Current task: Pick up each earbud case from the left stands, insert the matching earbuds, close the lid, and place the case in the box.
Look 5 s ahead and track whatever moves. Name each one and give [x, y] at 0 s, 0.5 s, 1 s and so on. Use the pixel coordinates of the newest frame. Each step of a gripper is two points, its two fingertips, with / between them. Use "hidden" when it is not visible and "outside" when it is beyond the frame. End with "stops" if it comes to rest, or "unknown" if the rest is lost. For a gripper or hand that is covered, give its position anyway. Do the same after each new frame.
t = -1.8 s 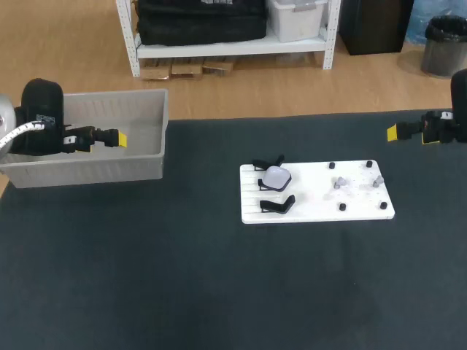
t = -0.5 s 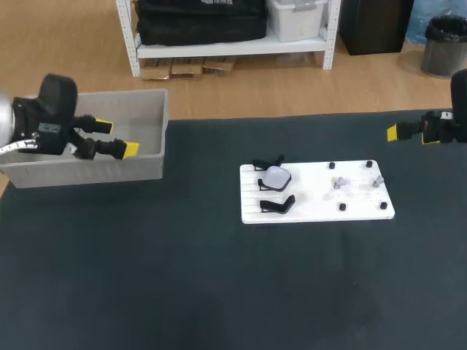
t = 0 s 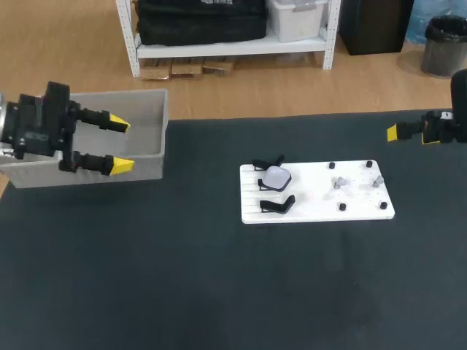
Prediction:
lavender earbud case: [277, 177] [277, 177] [277, 177] [277, 177] [277, 177] [277, 177] [277, 177] [277, 177] [277, 177] [276, 175] [272, 160]
robot's left gripper: [128, 128]/[131, 162] [181, 147]/[189, 180] [222, 157]/[229, 187] [230, 155]/[237, 185] [251, 159]/[258, 188] [265, 166]/[271, 189] [272, 172]/[277, 190] [274, 175]/[278, 187] [276, 178]/[278, 188] [276, 179]/[278, 186] [271, 163]/[273, 170]

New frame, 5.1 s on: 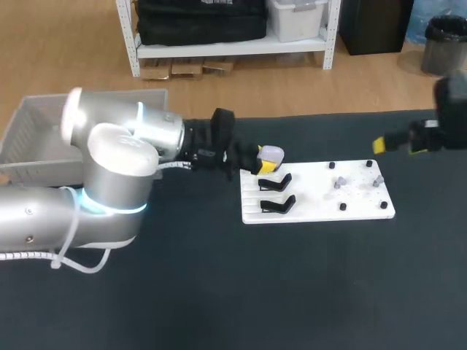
lavender earbud case: [271, 157] [287, 140] [288, 141] [288, 142] [286, 137] [282, 129] stops
lavender earbud: [379, 181] [379, 181] [379, 181] [379, 181] [379, 181] [379, 181] [379, 181] [379, 181] [377, 174] [375, 164] [372, 153]
robot's left gripper: [271, 159]/[273, 167] [286, 141]/[288, 150] [297, 147]/[299, 156] [296, 154]/[297, 162] [290, 142]/[291, 150] [285, 131]/[287, 138] stops
robot's right gripper: [381, 148]/[413, 149] [324, 159]/[356, 159] [312, 157]/[344, 157] [314, 154]/[345, 154] [346, 163]/[381, 159] [363, 177]/[403, 166] [367, 184]/[403, 170] [373, 186]/[391, 179] [374, 187]/[391, 181] [377, 185]/[384, 183] [377, 168]/[384, 166]

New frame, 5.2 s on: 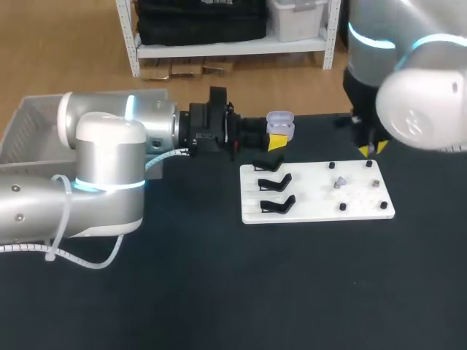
lavender earbud: [371, 149] [353, 134] [334, 120] [317, 117] [308, 112] [288, 111] [286, 117] [283, 123] [284, 125] stops
robot's right gripper: [369, 154]/[377, 152] [344, 127]/[353, 124] [339, 115]/[348, 113] [315, 120]/[323, 120] [314, 117]/[321, 120] [287, 115]/[294, 119] [284, 119]/[291, 123] [284, 123]/[292, 126] [285, 126]/[292, 128] [283, 125]/[296, 130] [274, 119]/[296, 127]

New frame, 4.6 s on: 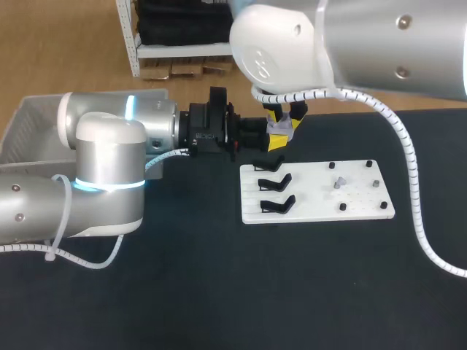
robot's right gripper: [282, 123]/[297, 128] [272, 121]/[301, 130] [286, 125]/[337, 142] [291, 138]/[343, 151] [316, 156]/[365, 167] [319, 185]/[360, 202] [321, 185]/[363, 201] [326, 184]/[360, 198] [335, 184]/[353, 191] [333, 185]/[349, 190] [334, 185]/[345, 188]

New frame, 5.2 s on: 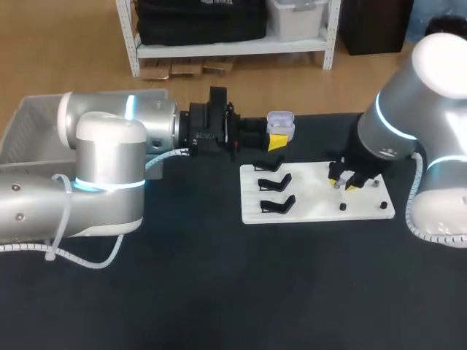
lavender earbud: [341, 182] [342, 183] [335, 167] [324, 141] [308, 122] [287, 117] [278, 119] [278, 120] [278, 124] stops
robot's right gripper: [335, 185]/[347, 189] [338, 186]/[346, 188] [337, 181]/[344, 183] [330, 157]/[338, 157] [302, 117]/[310, 116] [283, 121]/[291, 119] [273, 121]/[281, 119] [274, 123]/[282, 121] [274, 126]/[282, 124] [274, 129]/[283, 127] [269, 129]/[284, 124]

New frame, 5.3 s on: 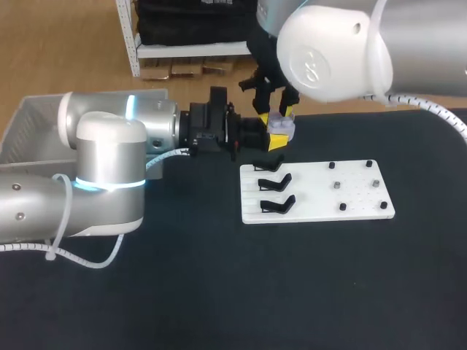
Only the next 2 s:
lavender earbud case: [281, 128] [281, 128] [281, 128] [281, 129] [242, 109]
robot's left gripper: [285, 131]/[286, 139] [285, 131]/[286, 139] [285, 131]/[286, 139] [285, 131]/[286, 139] [254, 110]/[256, 118]
robot's right gripper: [267, 122]/[283, 117] [276, 98]/[293, 96] [277, 113]/[293, 111] [278, 116]/[296, 114] [279, 108]/[321, 113]

